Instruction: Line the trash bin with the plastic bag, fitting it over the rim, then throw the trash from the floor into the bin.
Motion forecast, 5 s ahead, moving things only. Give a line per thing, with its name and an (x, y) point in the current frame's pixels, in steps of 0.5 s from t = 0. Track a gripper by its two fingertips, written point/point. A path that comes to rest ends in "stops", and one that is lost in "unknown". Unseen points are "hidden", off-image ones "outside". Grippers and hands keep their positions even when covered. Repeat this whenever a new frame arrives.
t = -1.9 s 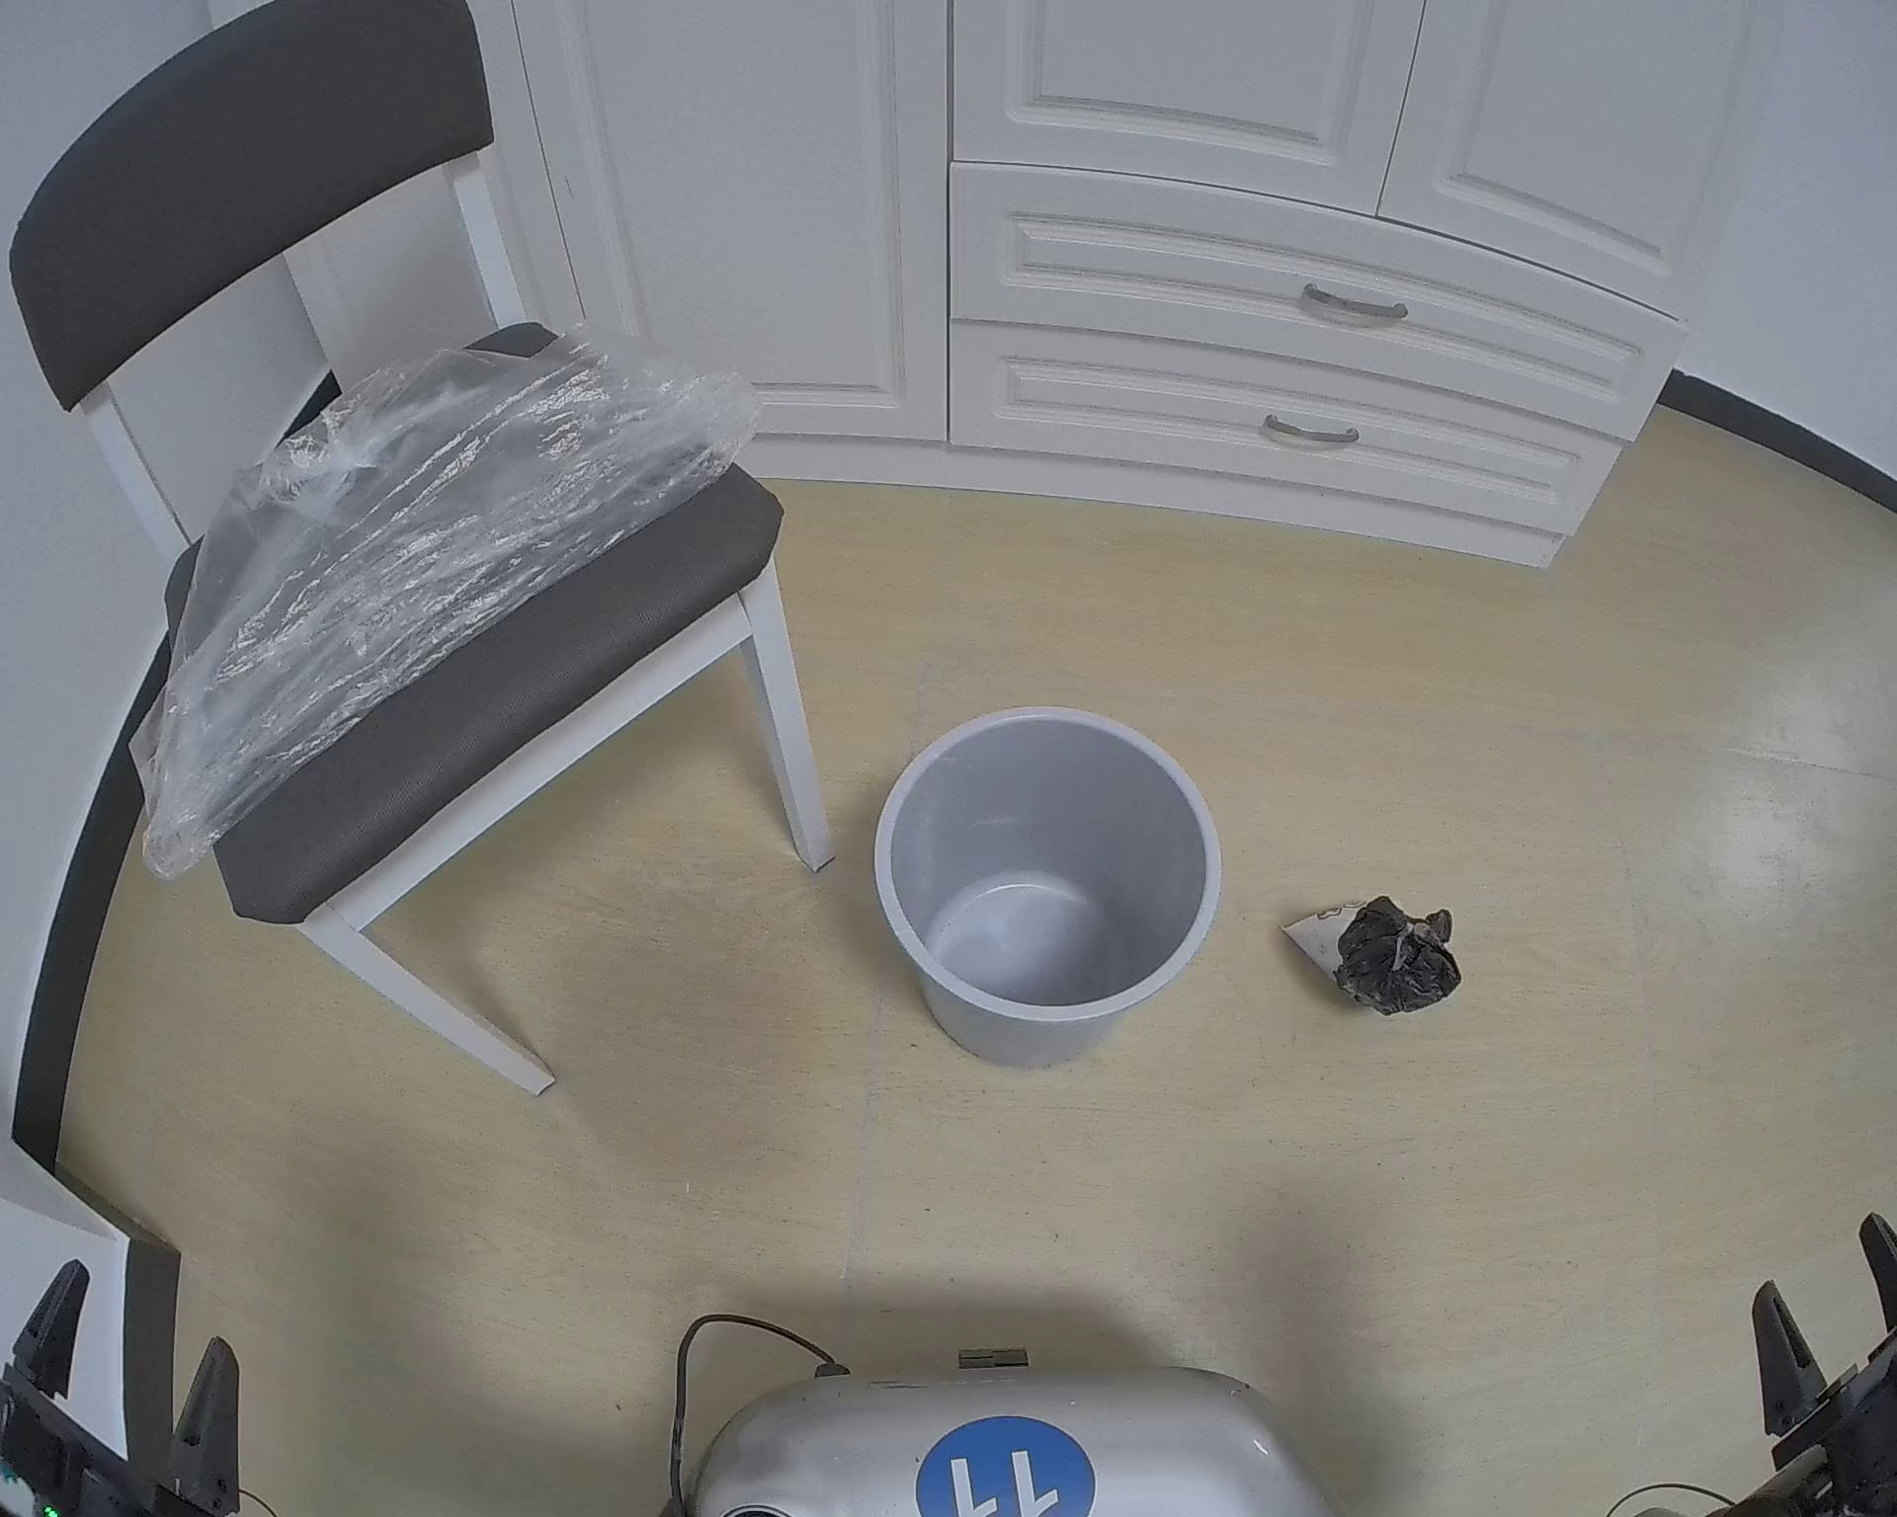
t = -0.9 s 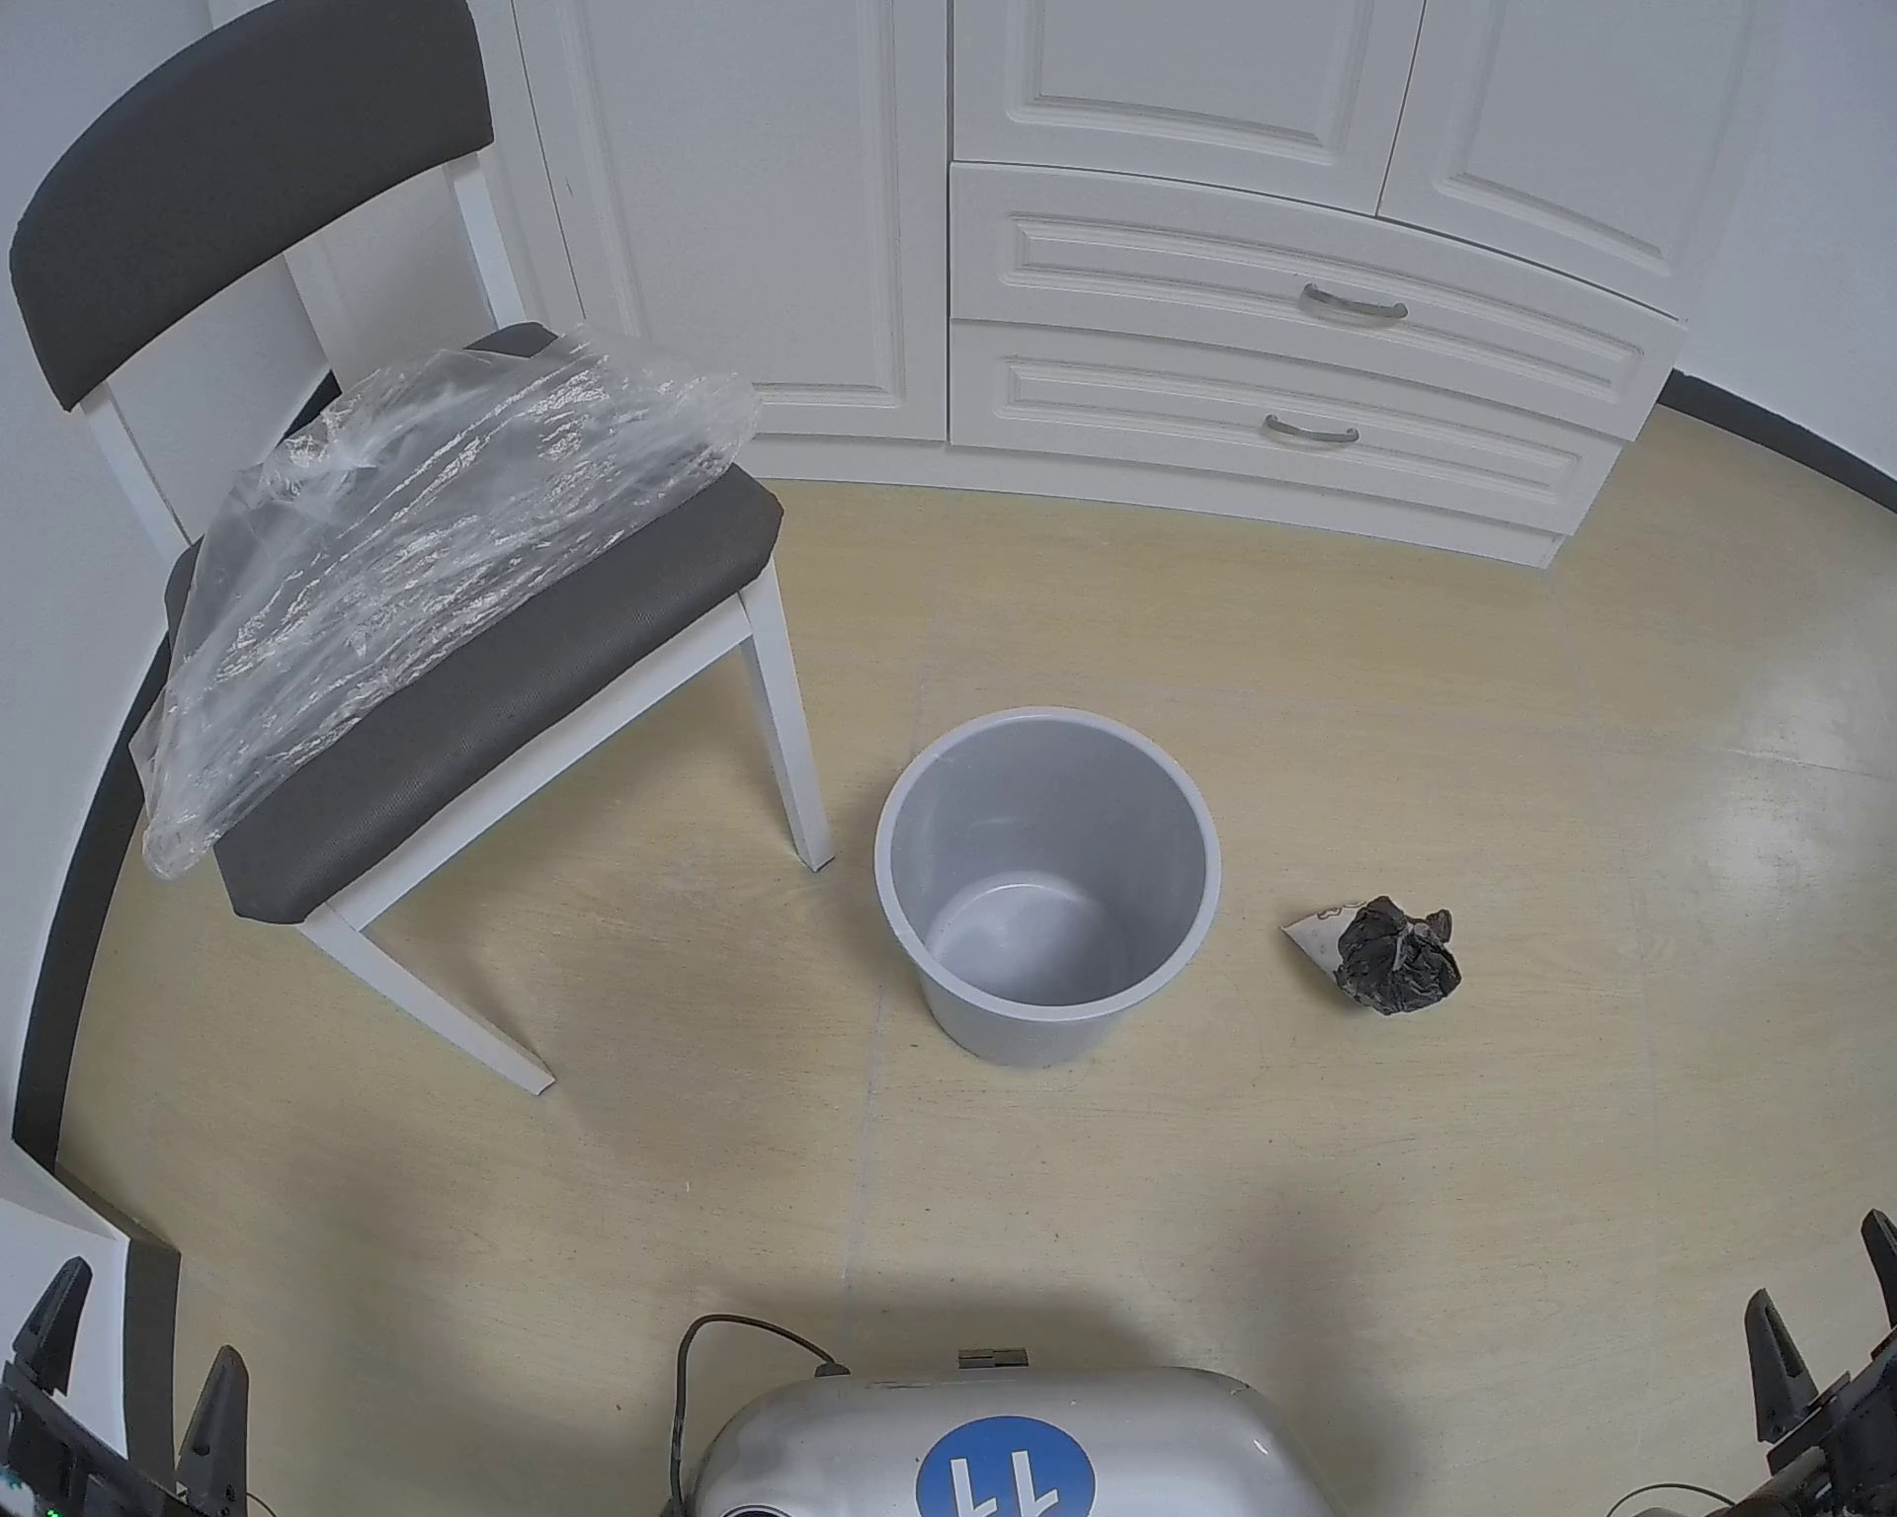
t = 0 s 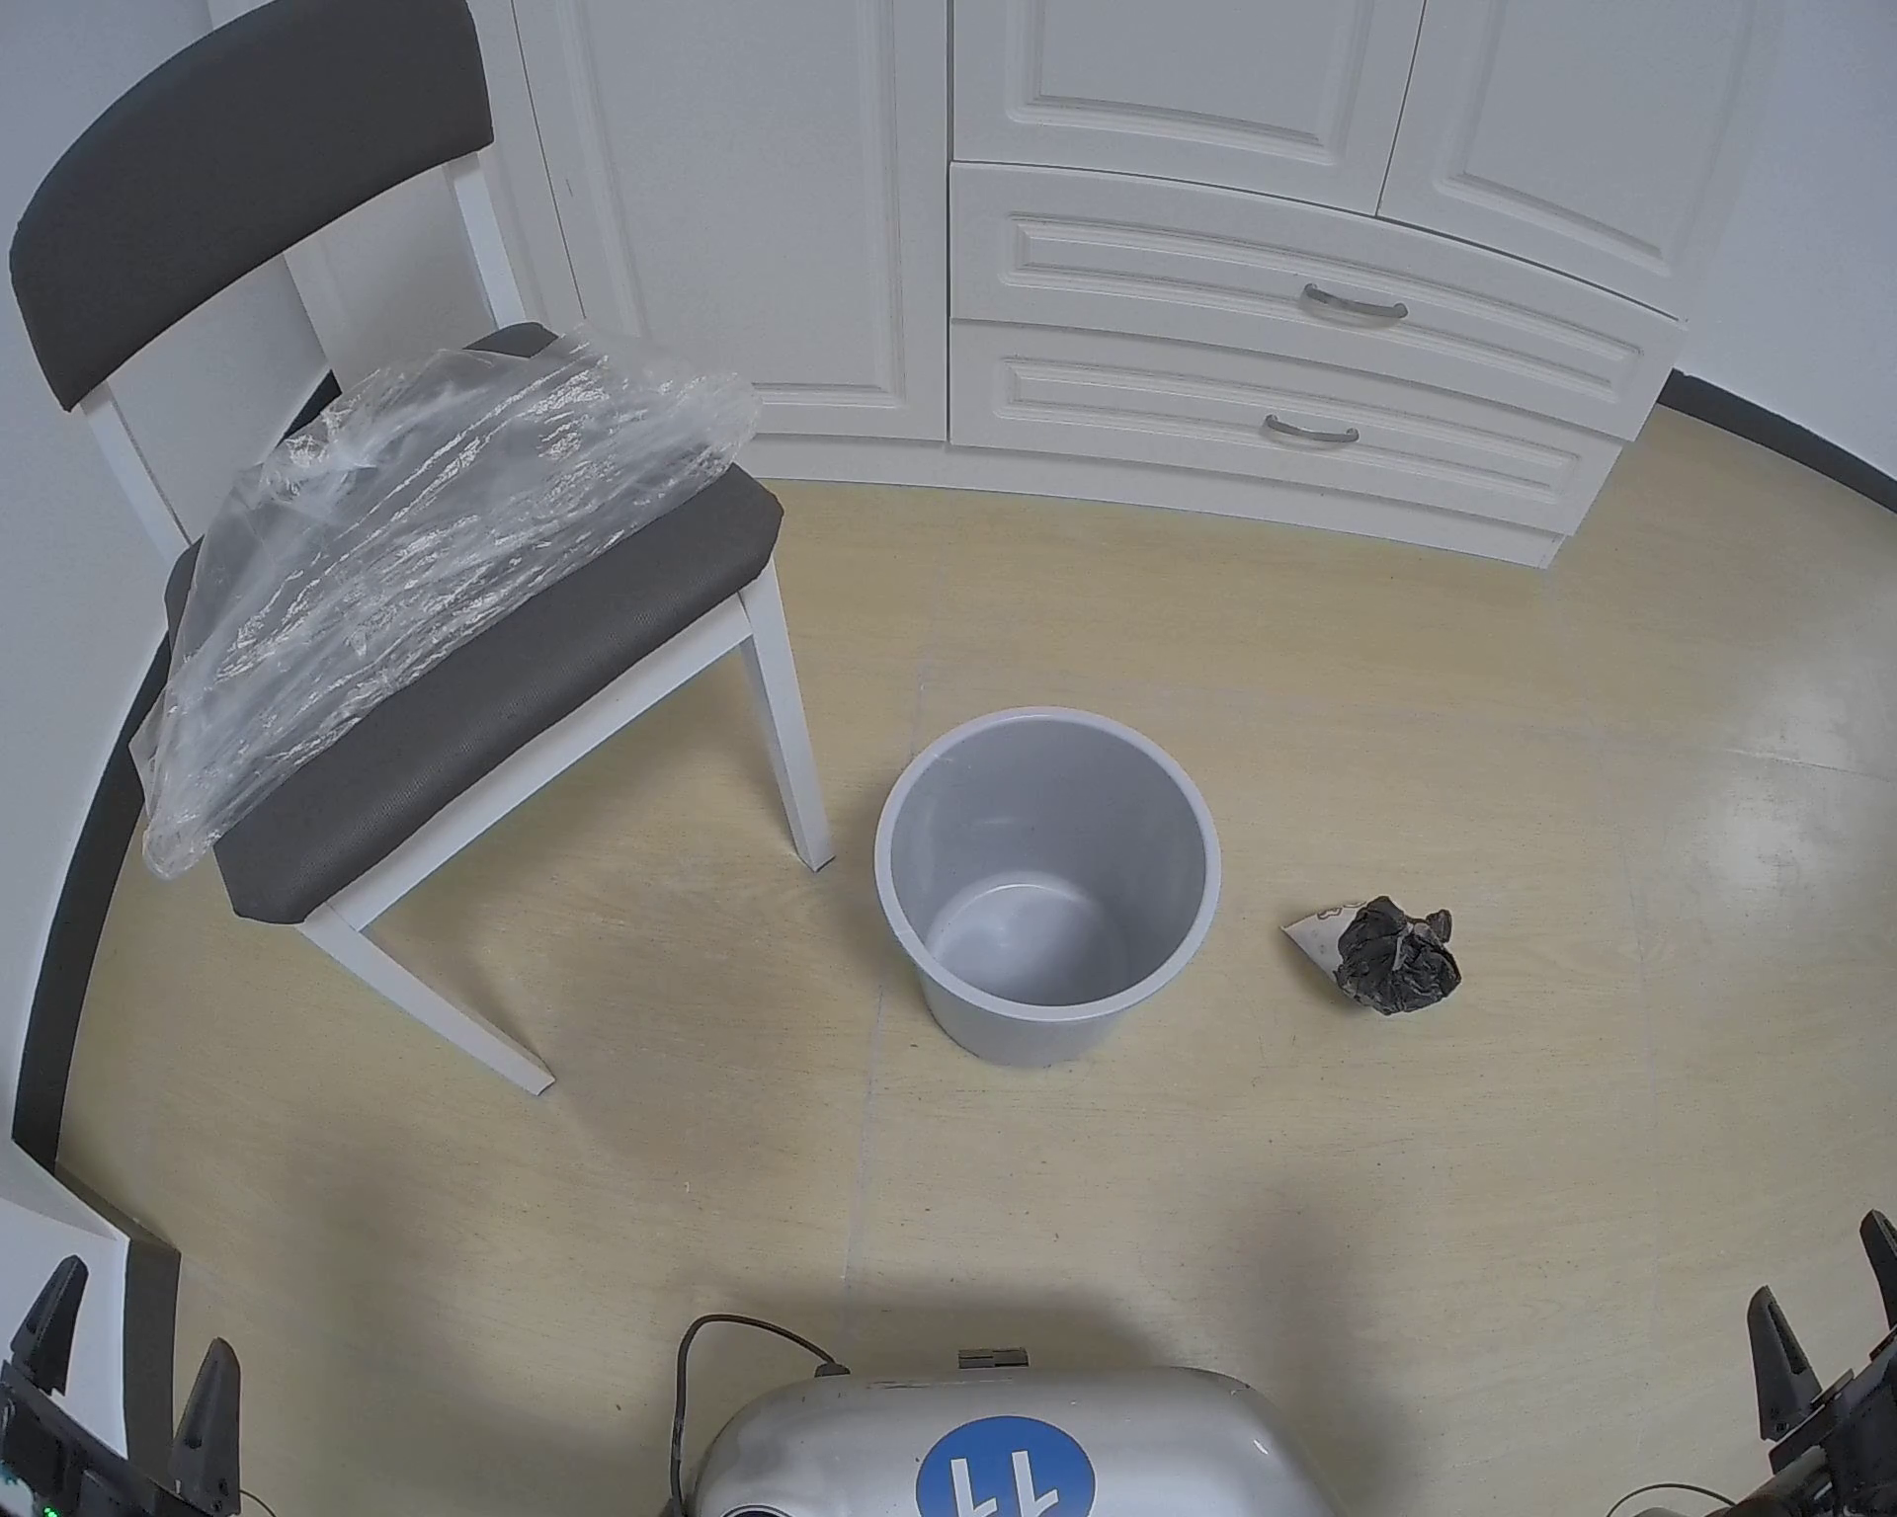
robot's left gripper: (84, 1266)/(224, 1343) outside/(51, 1224) outside/(40, 1126) outside/(96, 1027) outside/(101, 988) outside/(98, 860) (45, 910)/(135, 841) (75, 909)/(168, 842) (79, 923)/(164, 848) (70, 885)/(145, 796) (75, 886)/(149, 797)
robot's right gripper: (1764, 1294)/(1867, 1221) (1818, 1246)/outside outside (1786, 654)/(1847, 694) (1684, 565)/(1757, 639) (1628, 585)/(1710, 657) (1597, 606)/(1684, 673) (1578, 625)/(1667, 685) (1561, 642)/(1653, 698) stops

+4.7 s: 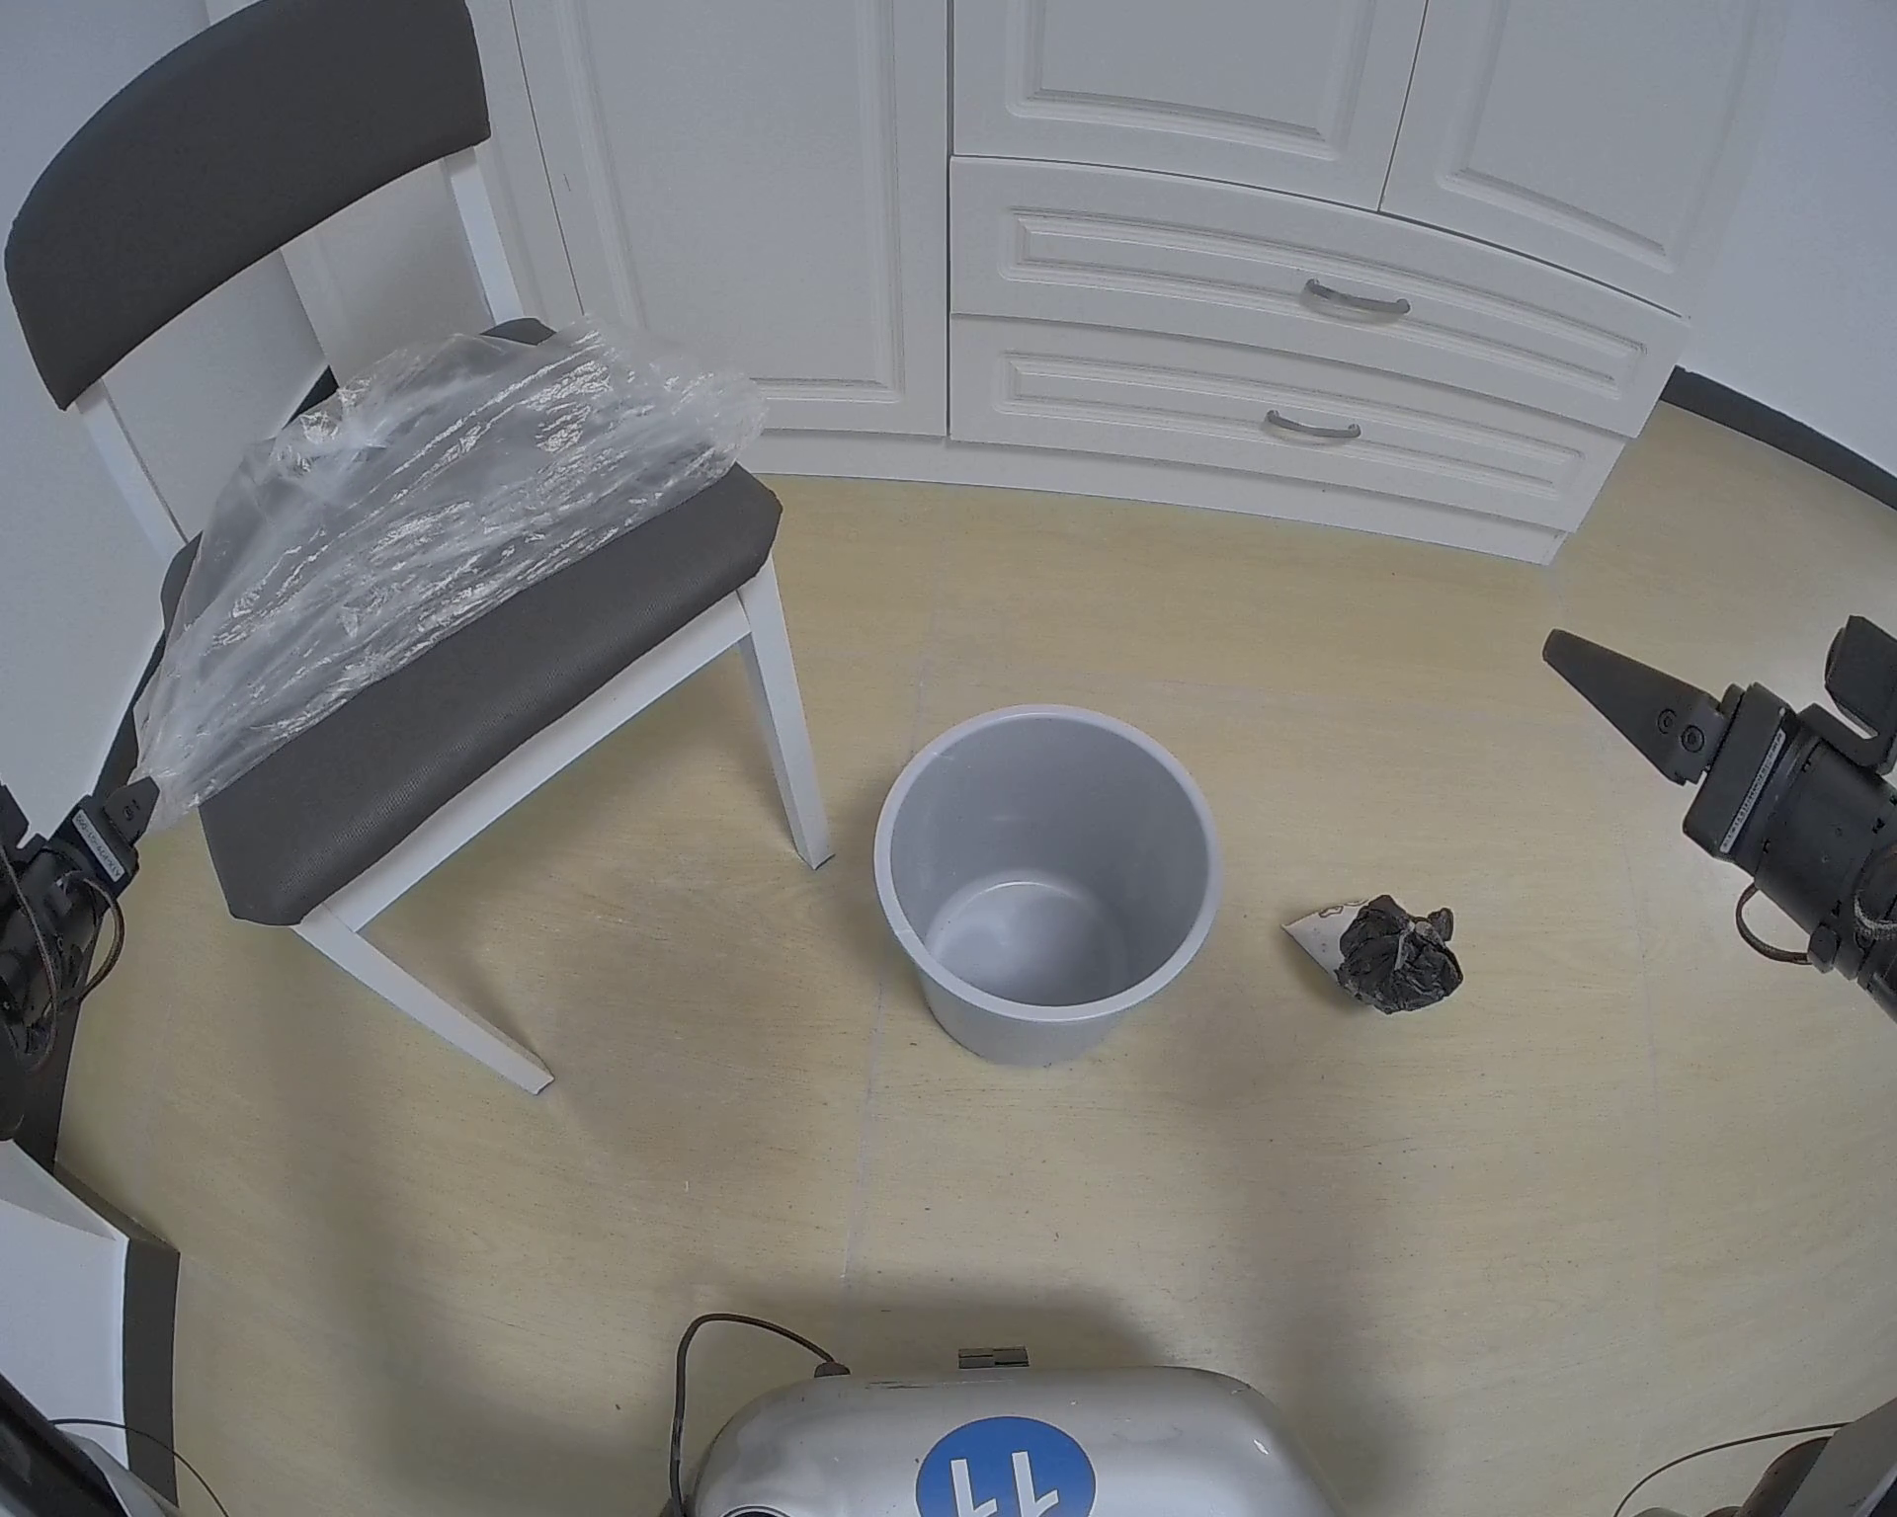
clear plastic bag: (430, 536) (423, 542) (416, 548) (414, 547) (420, 536) (423, 542) (423, 613) (446, 689) (512, 773) (563, 862) (621, 992)
robot's left gripper: (73, 885)/(147, 795) (76, 886)/(150, 797) (109, 836)/(116, 829) (111, 824)/(116, 820) (100, 774)/(104, 770) (114, 735)/(118, 732) (175, 860)/(178, 864) (166, 985)/(168, 995) (180, 1065)/(182, 1080) (292, 858)/(299, 861) (382, 853)/(389, 857)
robot's right gripper: (1559, 645)/(1651, 700) (1558, 650)/(1650, 703) (1569, 665)/(1660, 713) (1557, 692)/(1658, 717) (1487, 699)/(1623, 721) (1457, 743)/(1600, 748) (1451, 745)/(1599, 749) (1337, 818)/(1497, 807) (1198, 880)/(1375, 842) (1138, 902)/(1319, 857) (1011, 1143)/(1196, 1051)

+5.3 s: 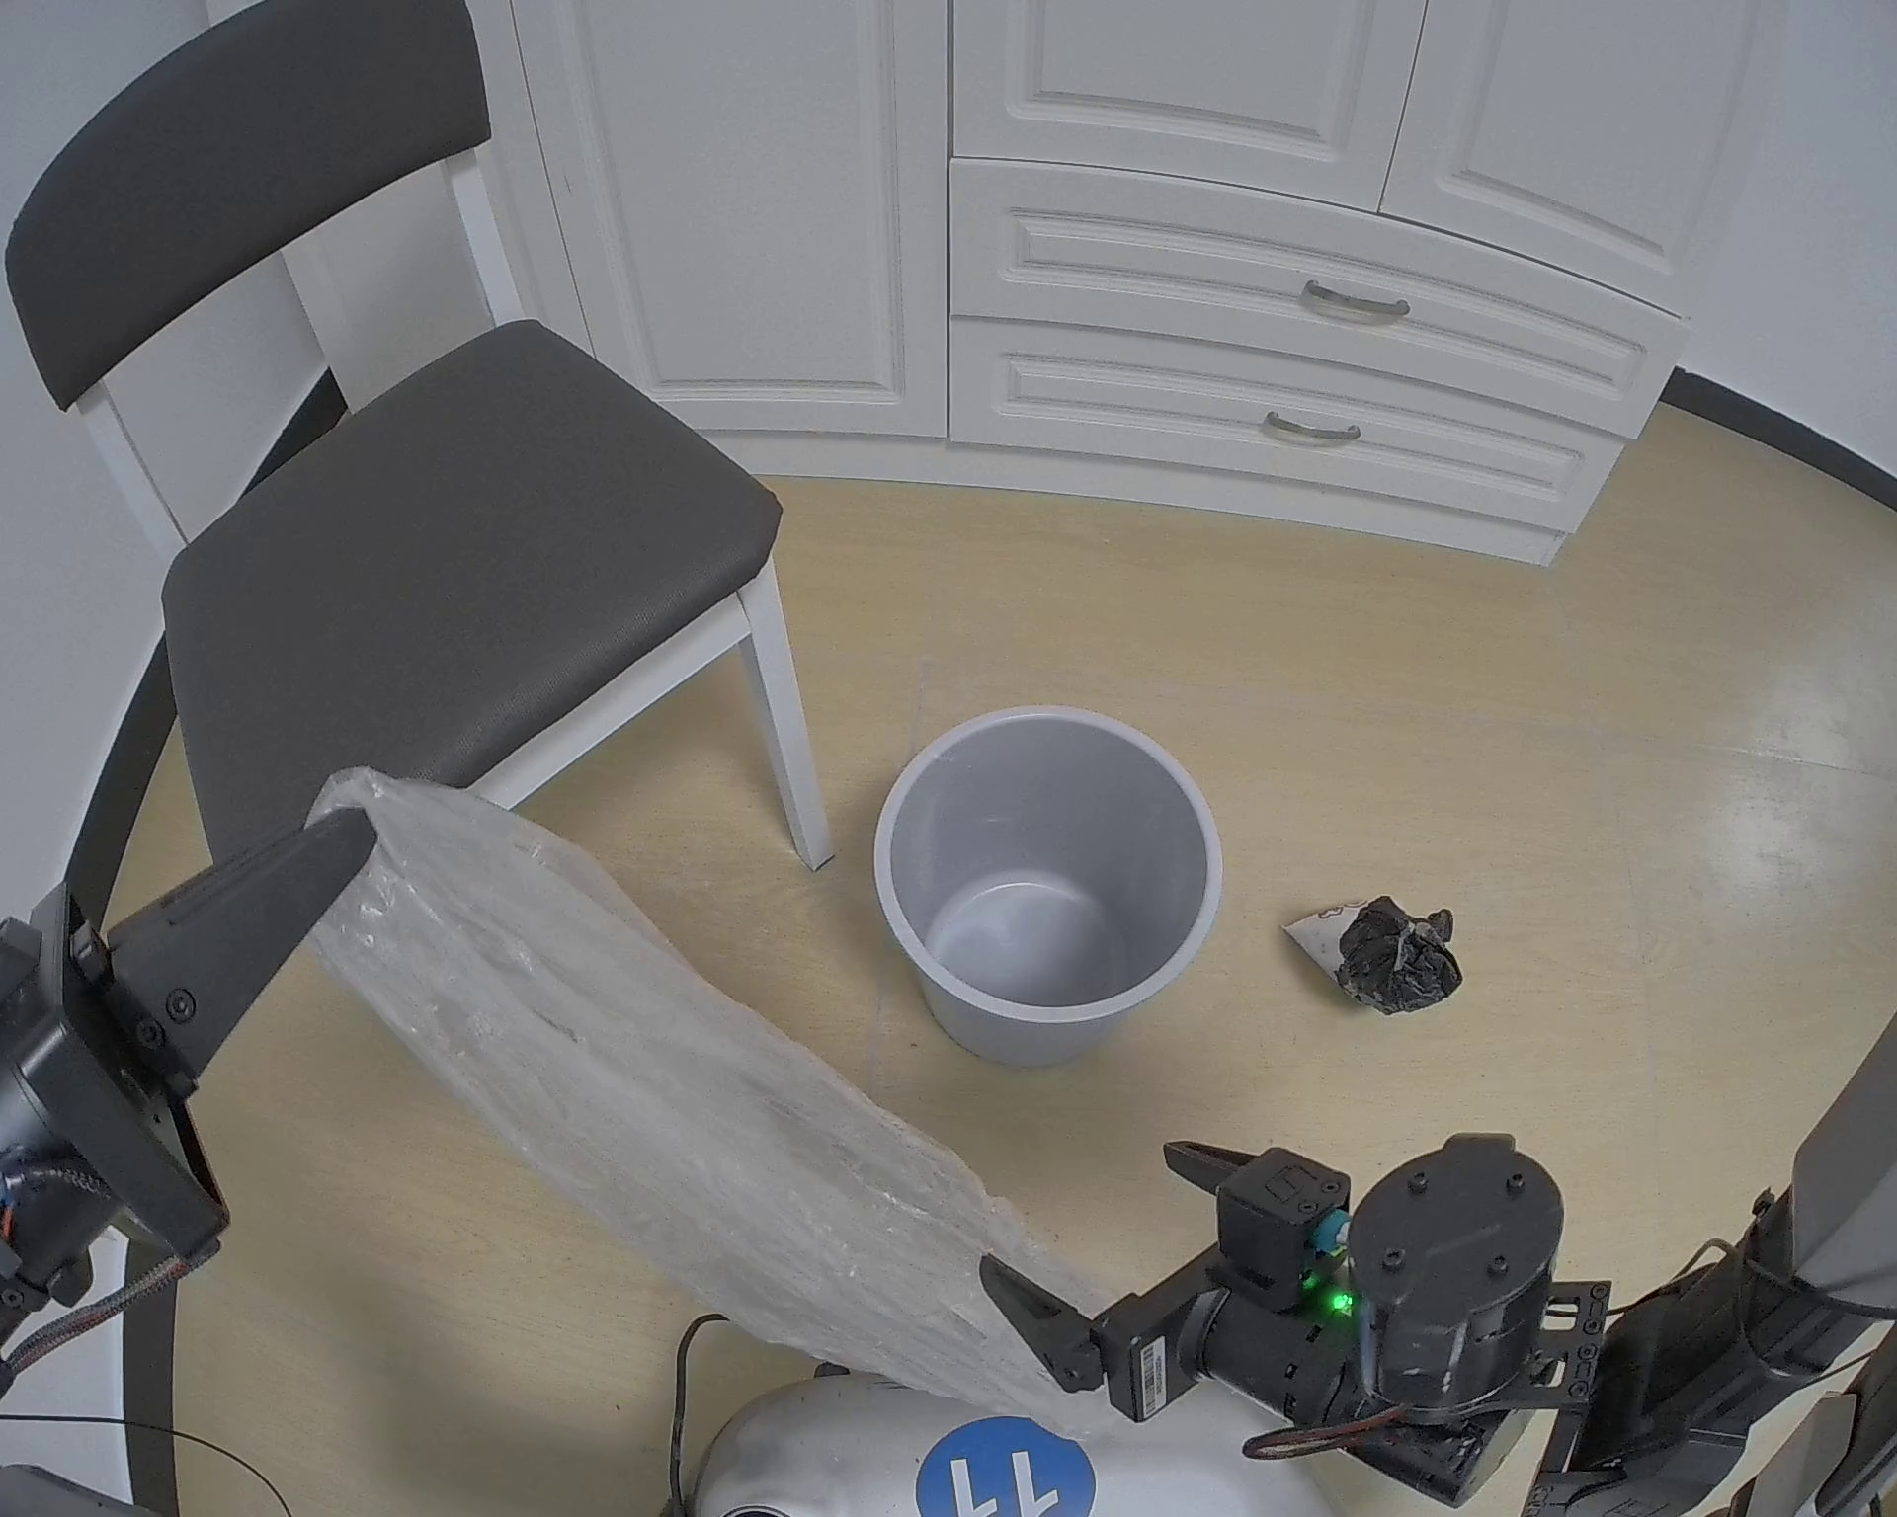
clear plastic bag: (682, 1102) (661, 1099) (597, 1031) (577, 981) (586, 941) (595, 902) (601, 850) (588, 816) (565, 838) (546, 880) (538, 888)
robot's left gripper: (360, 826)/(367, 829) (349, 805)/(355, 808) (328, 766)/(333, 768) (312, 751)/(317, 752) (282, 728)/(286, 728) (250, 706)/(253, 706) (232, 693)/(235, 693) (220, 685)/(222, 685) (208, 678)/(210, 677) (203, 669)/(204, 668) (191, 656)/(192, 654)
robot's right gripper: (993, 1262)/(1168, 1155) (983, 1337)/(1142, 1230) (816, 1310)/(971, 1244) (742, 1245)/(896, 1203) (825, 1254)/(977, 1190) (904, 1202)/(1055, 1139) (993, 1063)/(1144, 1020) (981, 994)/(1123, 993) (937, 995)/(1078, 1000) (879, 1088)/(1022, 1084) (870, 1121)/(1013, 1112)

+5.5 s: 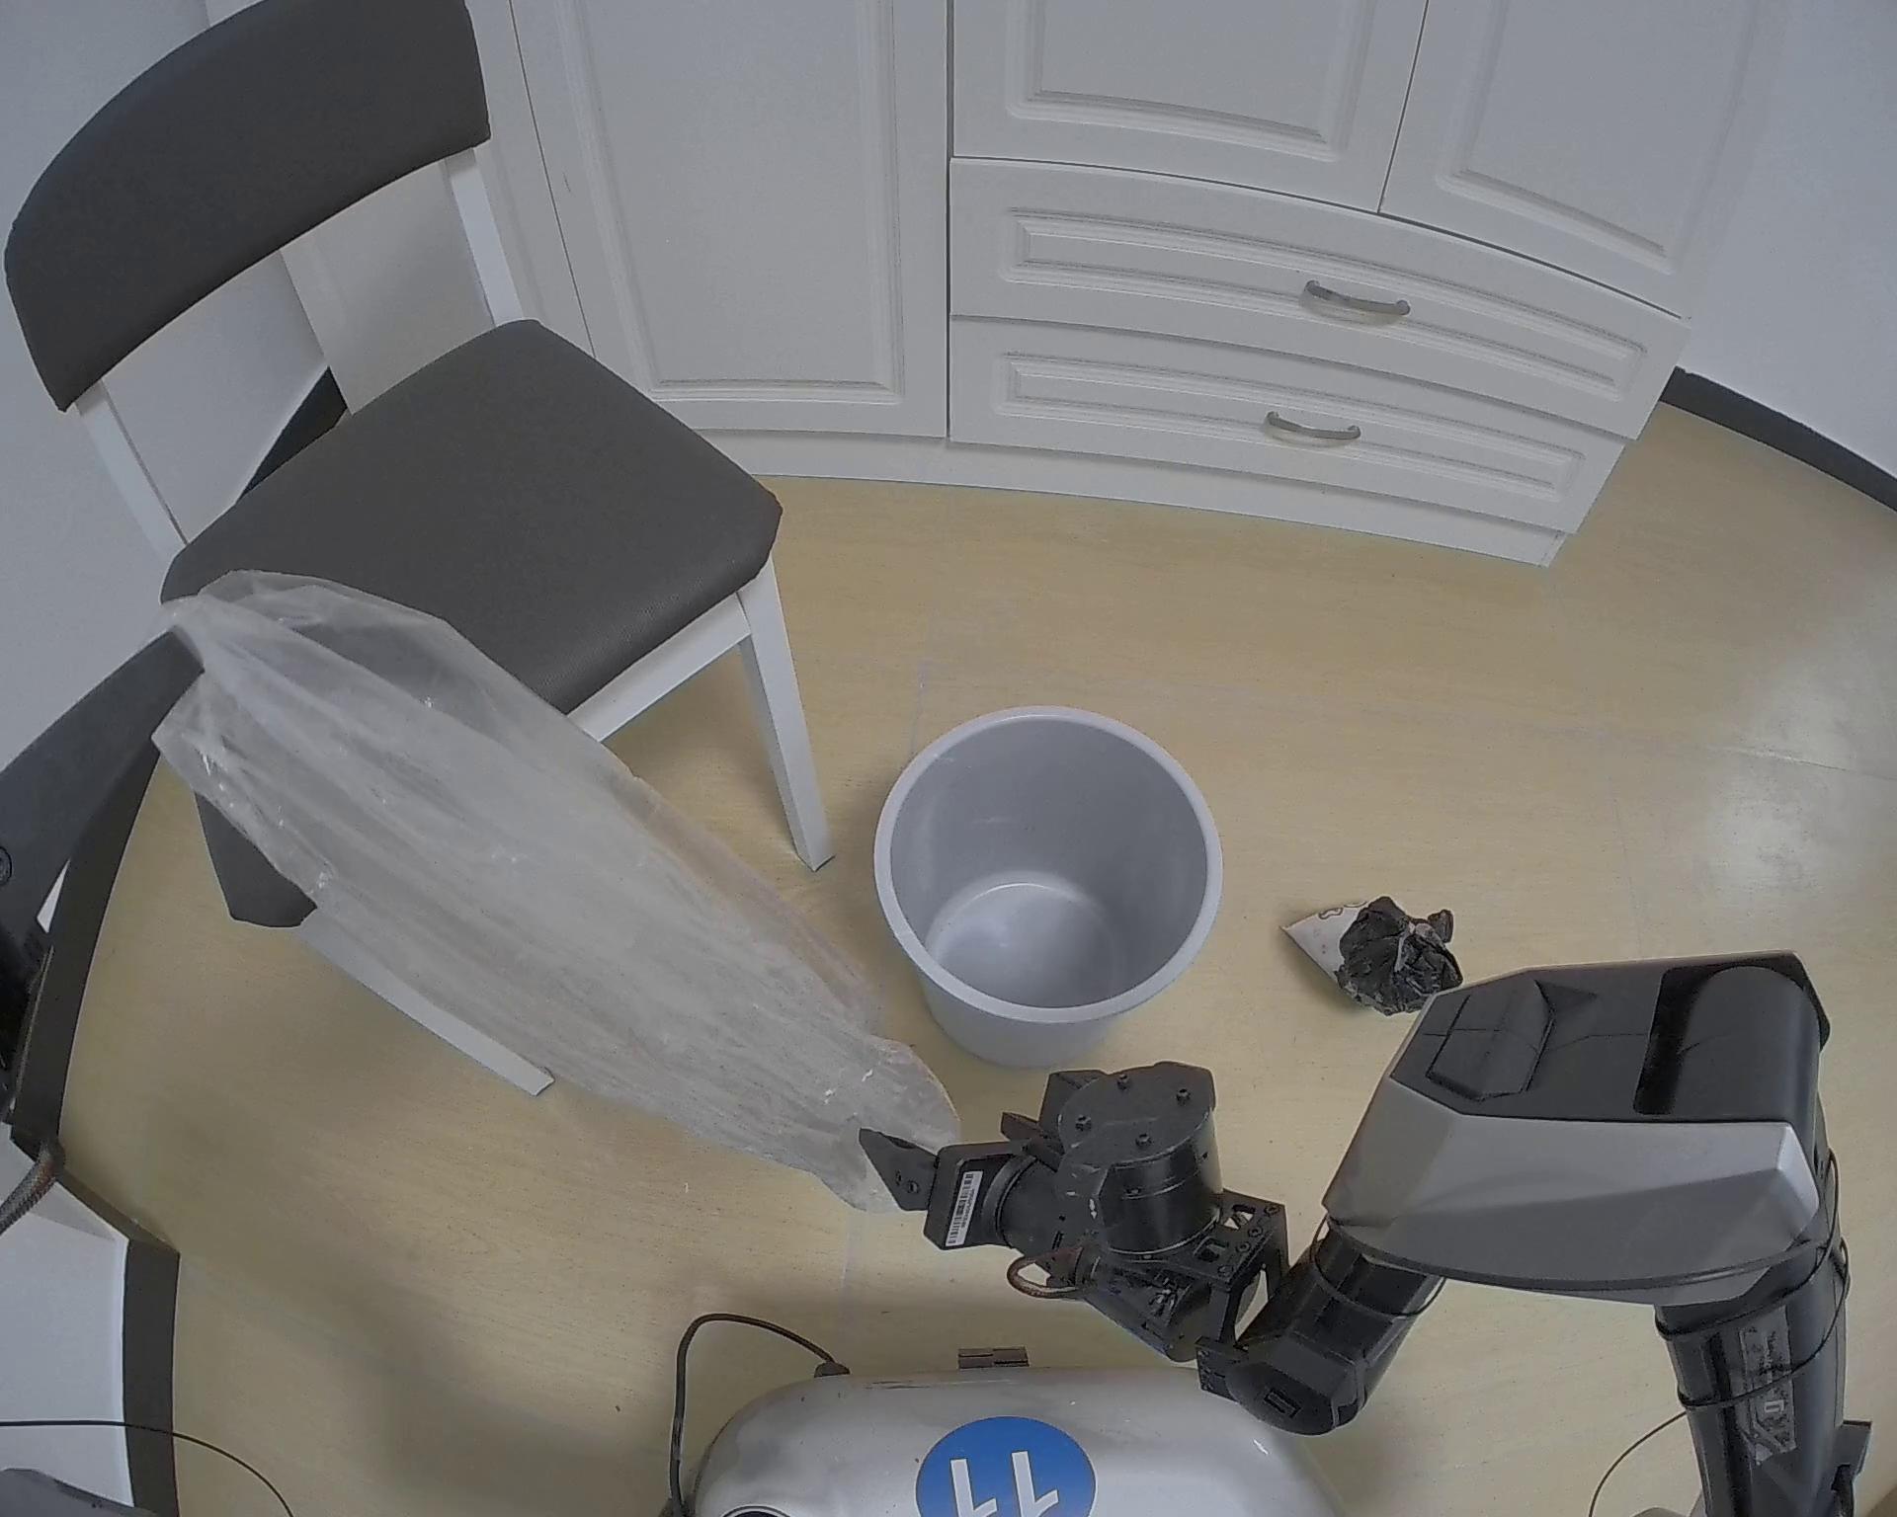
clear plastic bag: (533, 886) (566, 886) (634, 886) (792, 906) (942, 897) (1000, 836) (1067, 778) (1118, 725) (1115, 705) (1090, 732) (1082, 766)
robot's left gripper: (190, 657)/(192, 655) (199, 668)/(200, 667) (258, 732)/(261, 733) (379, 862)/(386, 865) (609, 871)/(620, 872) (621, 884)/(631, 884) (649, 773)/(659, 771) (737, 653)/(746, 650) (674, 677)/(683, 676) (644, 679)/(653, 678) (630, 678)/(638, 677)
robot's right gripper: (871, 1128)/(1004, 1121) (921, 1109)/(928, 1109) (977, 1082)/(985, 1080) (1119, 998)/(1126, 996) (1309, 879)/(1316, 876) (1380, 788)/(1388, 786) (1407, 775)/(1415, 773) (1478, 745)/(1486, 743) (1488, 747)/(1495, 746) (1491, 800)/(1498, 797) (1520, 818)/(1527, 815)

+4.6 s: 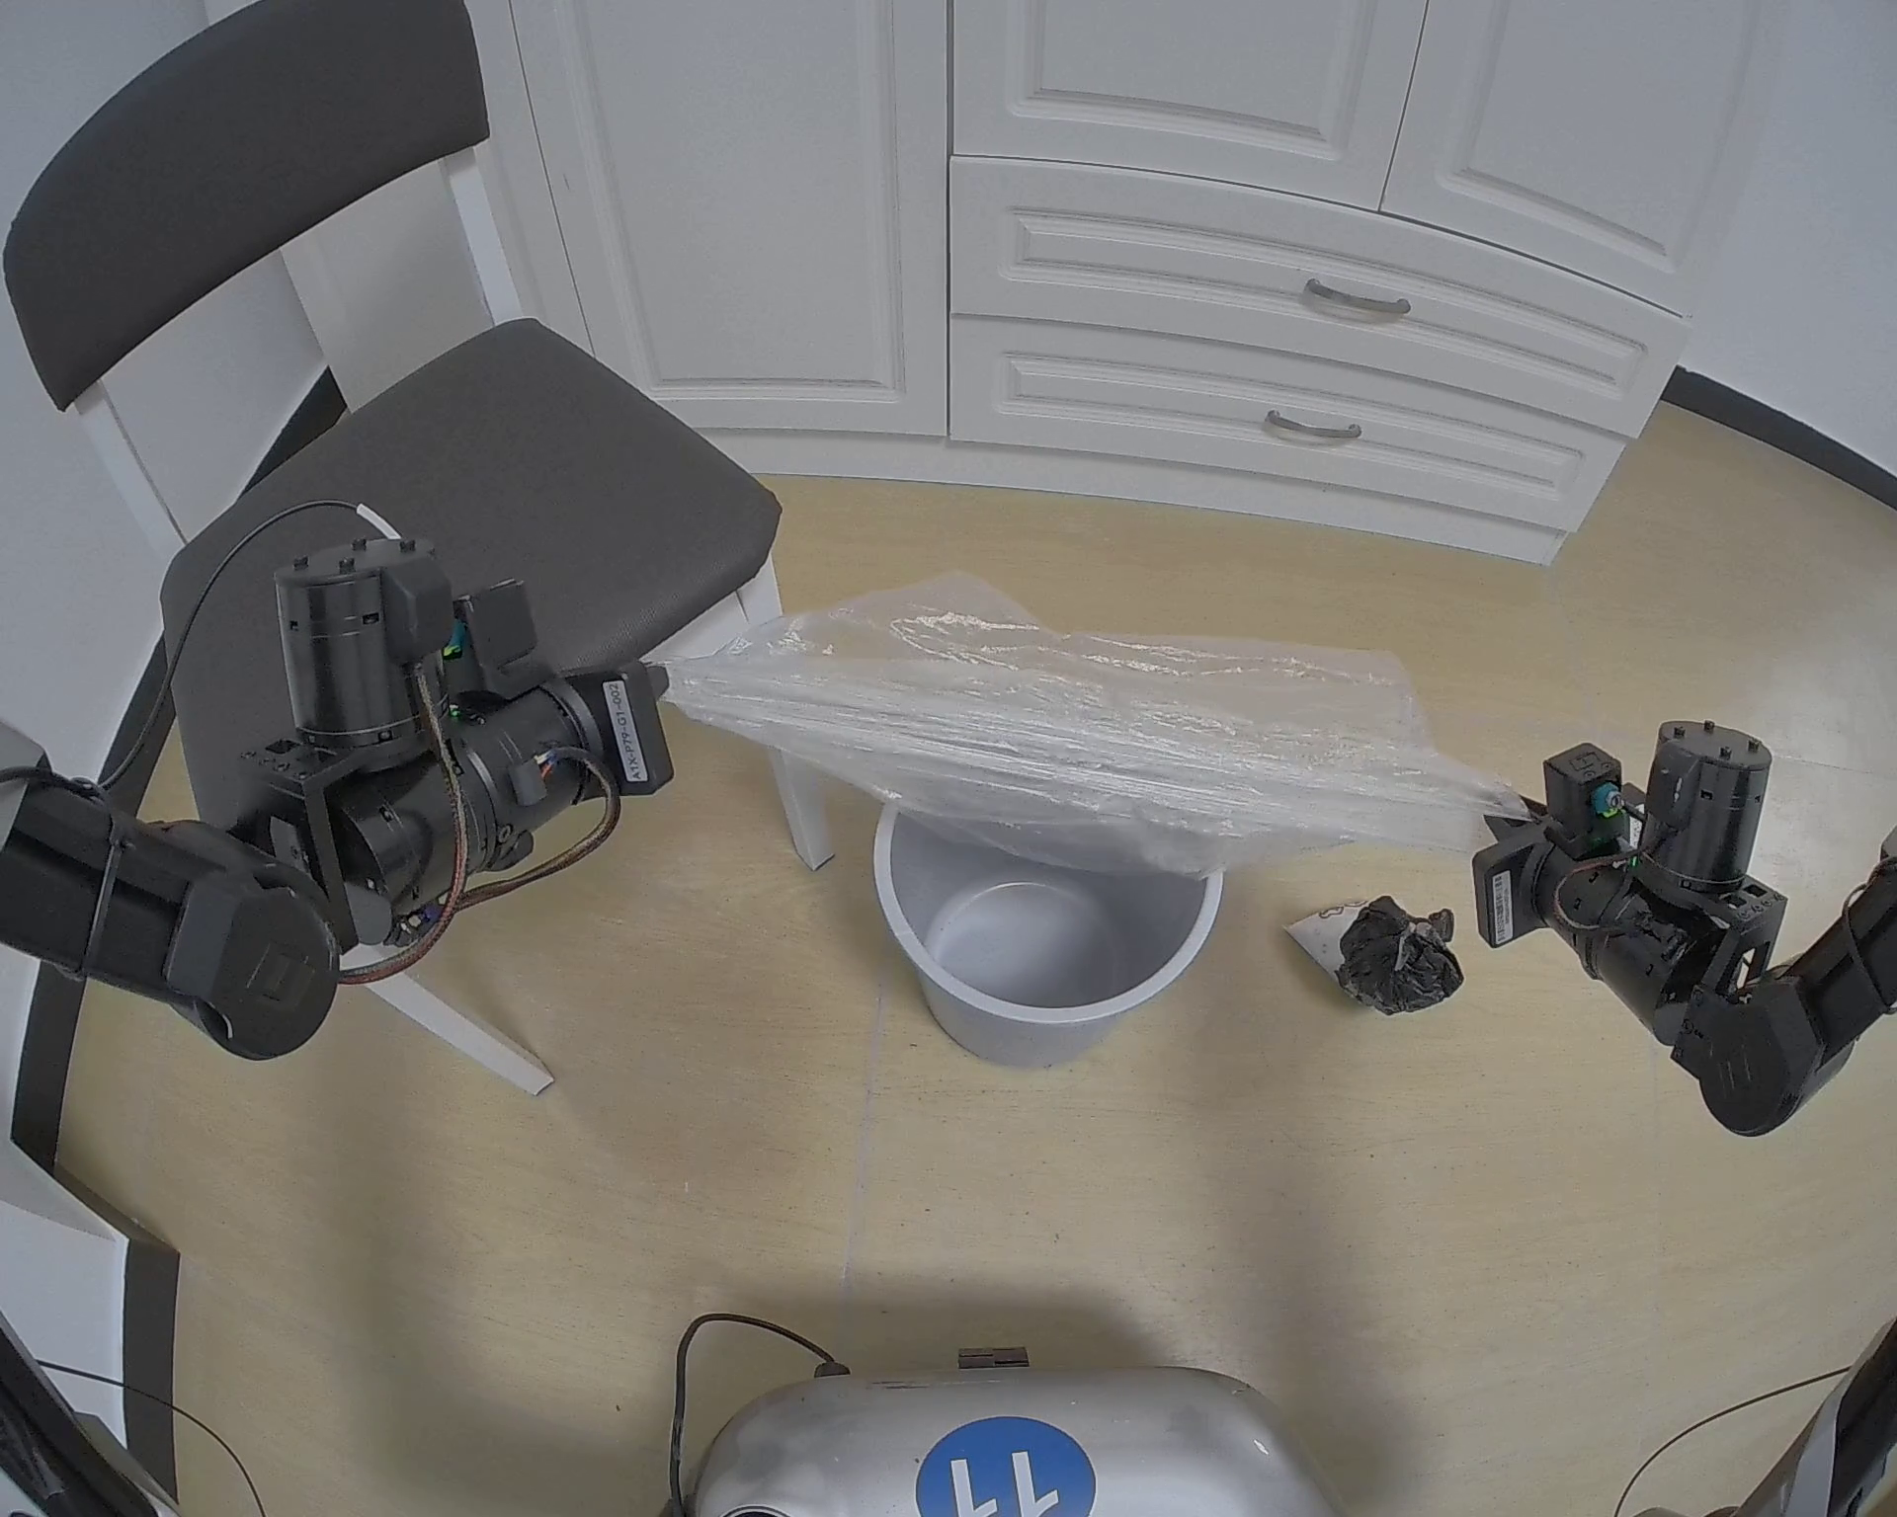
clear plastic bag: (1085, 738) (1082, 773) (1126, 803) (1120, 838) (1114, 862) (1120, 877) (1114, 883) (1114, 878) (1117, 844) stops
robot's left gripper: (643, 679)/(651, 678) (625, 677)/(633, 675) (628, 668)/(636, 667) (676, 668)/(685, 667) (756, 817)/(765, 819) (724, 918)/(863, 985) (705, 943)/(836, 1023) (687, 937)/(816, 1007) (640, 845)/(776, 894) (676, 800)/(817, 835) (685, 809)/(822, 839)
robot's right gripper: (1497, 806)/(1504, 803) (1526, 819)/(1532, 816) (1539, 803)/(1545, 800) (1494, 797)/(1501, 794) (1504, 791)/(1510, 788) (1508, 791)/(1515, 788) (1503, 799)/(1510, 796) (1502, 802)/(1509, 799) (1498, 807)/(1505, 804) (1466, 838)/(1473, 834) (1491, 844)/(1498, 840)

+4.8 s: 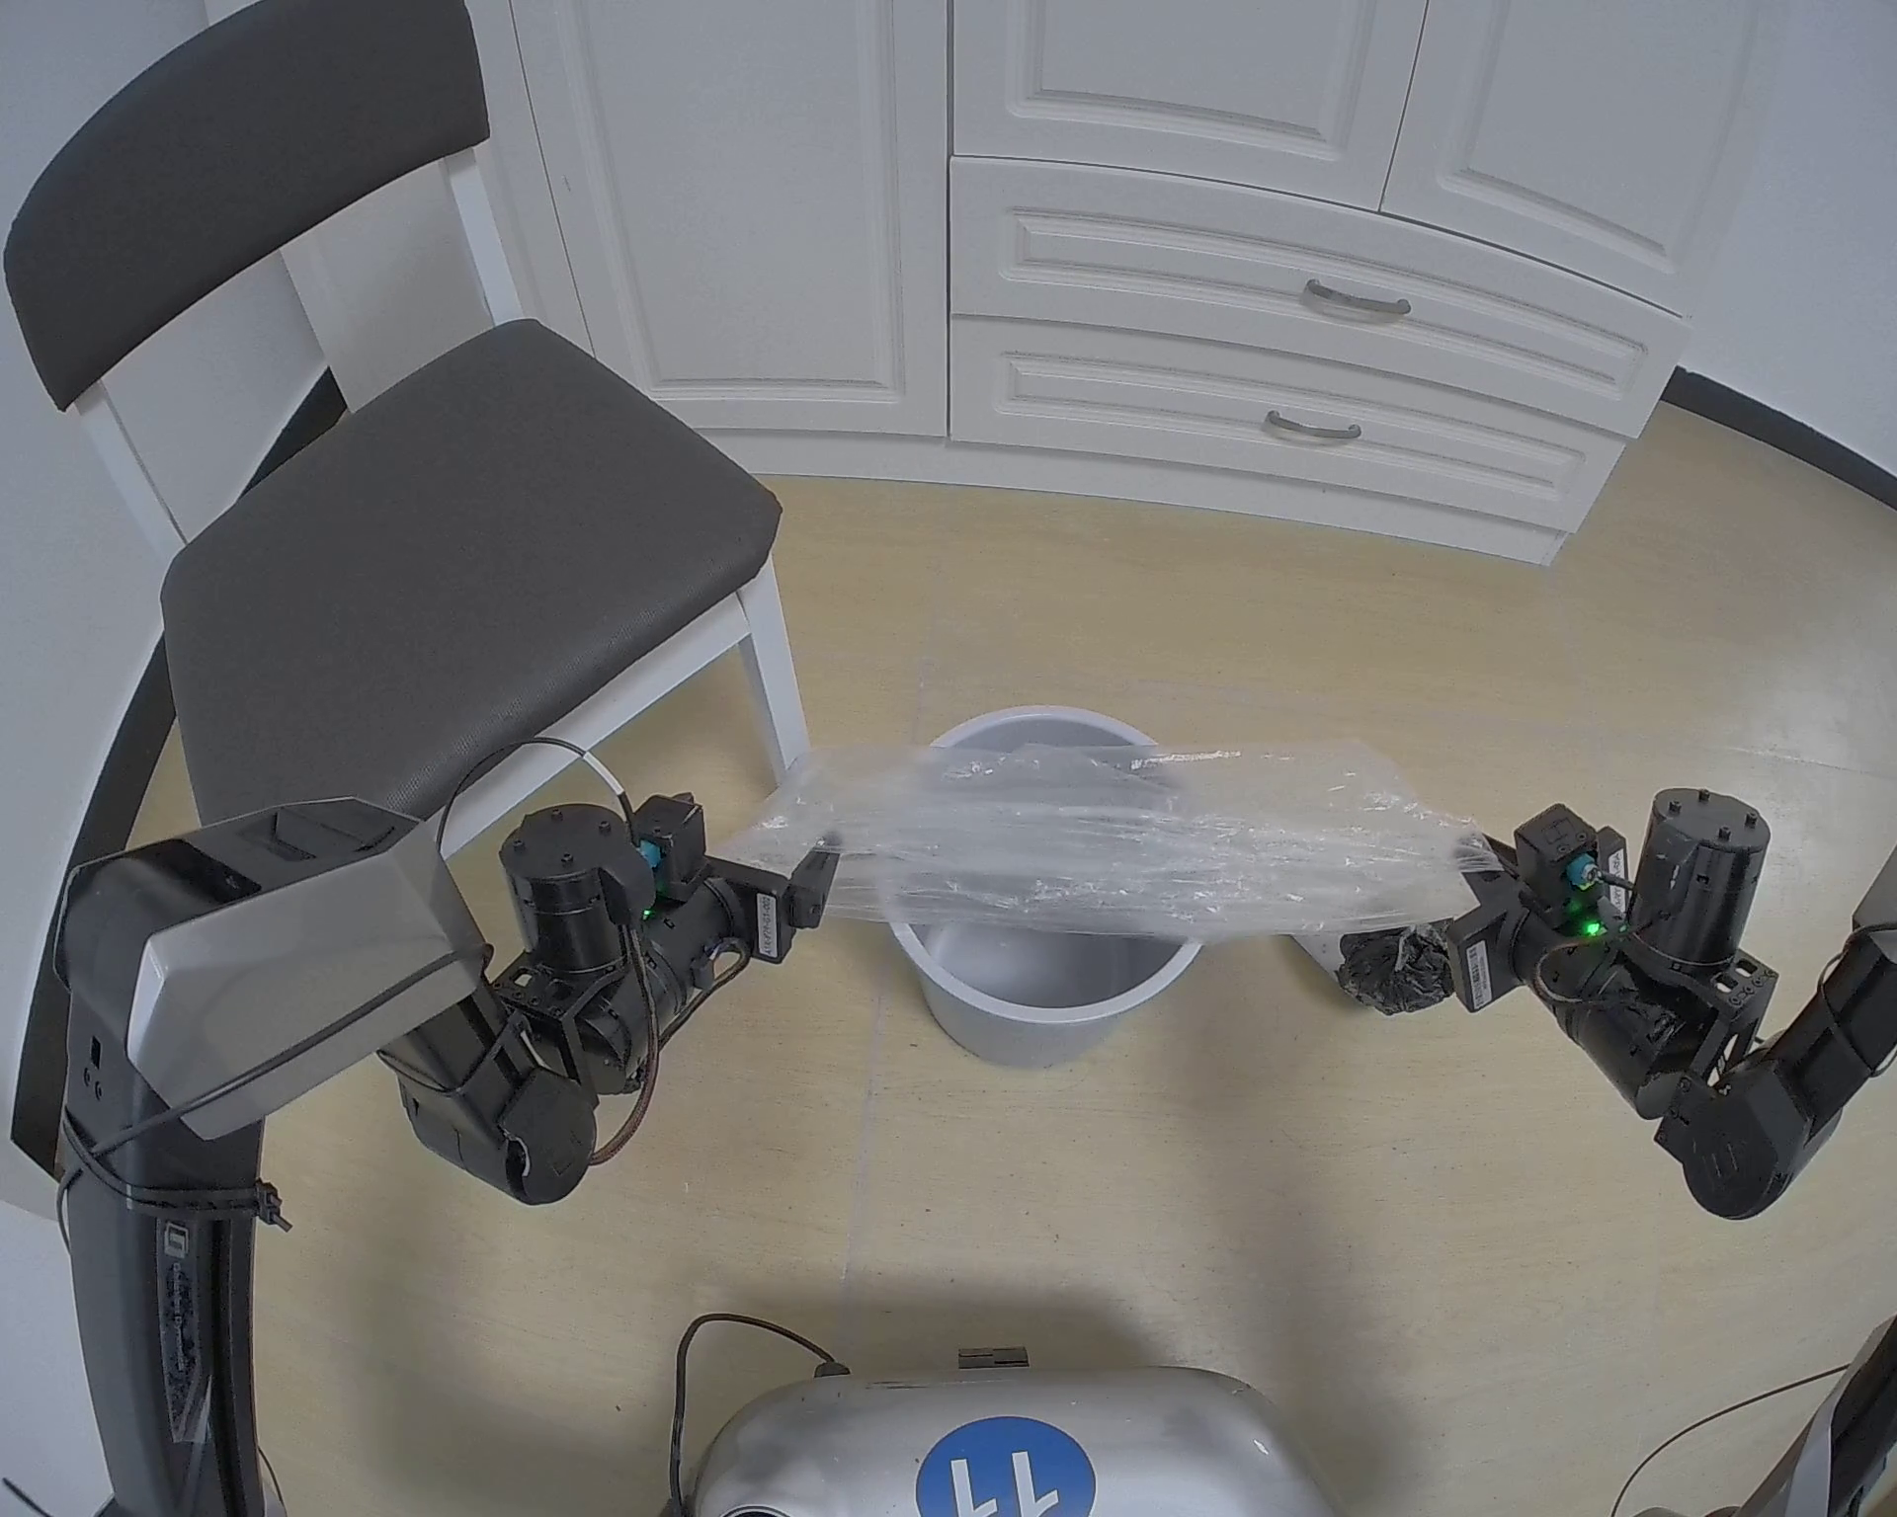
clear plastic bag: (1109, 841) (1126, 833) (1118, 826) (1110, 819) (1120, 826) (1113, 830) (1075, 826) (1042, 825) (1029, 818) (1042, 819) (1053, 825)
robot's left gripper: (689, 807)/(829, 840) (692, 810)/(827, 843) (763, 825)/(814, 836) (799, 810)/(807, 812) (877, 828)/(885, 829) (915, 837)/(923, 836) (904, 818)/(912, 817) (884, 818)/(892, 816) (903, 811)/(910, 809) (958, 847)/(965, 845) (976, 853)/(982, 850)
robot's right gripper: (1466, 848)/(1473, 844) (1507, 843)/(1513, 839) (1490, 858)/(1496, 854) (1470, 834)/(1476, 831) (1443, 888)/(1449, 883) (1356, 863)/(1363, 860) (1198, 804)/(1205, 804) (1058, 832)/(1064, 834) (1107, 795)/(1113, 798) (1143, 771)/(1150, 773) (1164, 796)/(1170, 797)

